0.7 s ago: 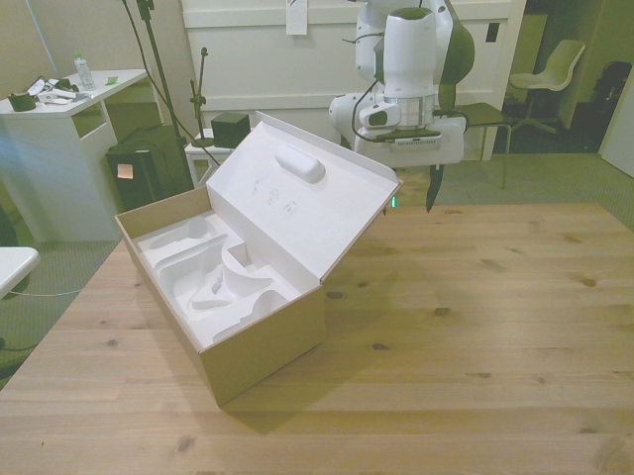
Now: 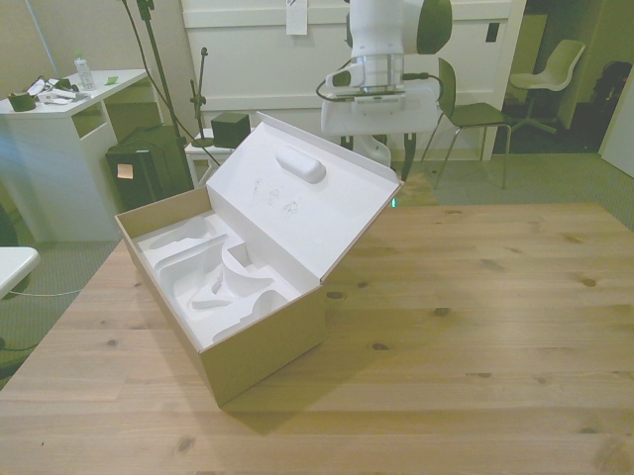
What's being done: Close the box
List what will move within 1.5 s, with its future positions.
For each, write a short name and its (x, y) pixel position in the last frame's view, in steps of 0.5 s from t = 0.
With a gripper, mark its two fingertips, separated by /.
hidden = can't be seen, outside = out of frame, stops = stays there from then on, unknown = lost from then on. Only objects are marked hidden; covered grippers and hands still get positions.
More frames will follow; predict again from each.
cardboard box with hinged lid: (258, 252) (249, 248) (236, 267) (224, 285)
robot gripper: (354, 181)/(403, 181) (290, 140)/(339, 138) (259, 131)/(307, 127) (227, 123)/(274, 117)

